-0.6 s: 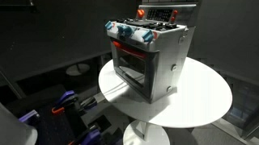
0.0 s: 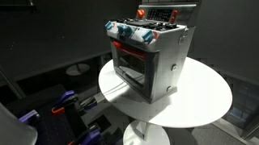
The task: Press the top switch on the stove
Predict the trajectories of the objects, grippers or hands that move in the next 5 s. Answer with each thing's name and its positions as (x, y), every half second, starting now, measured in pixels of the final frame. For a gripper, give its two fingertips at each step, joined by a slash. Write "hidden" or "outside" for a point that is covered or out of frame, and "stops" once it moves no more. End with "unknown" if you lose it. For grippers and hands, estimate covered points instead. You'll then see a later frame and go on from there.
black robot gripper: outside outside outside outside (170, 1)/(183, 2) (172, 5)/(185, 5) (173, 9)/(186, 10) (175, 13)/(188, 14) (173, 11)/(187, 12) (171, 9)/(185, 9) outside

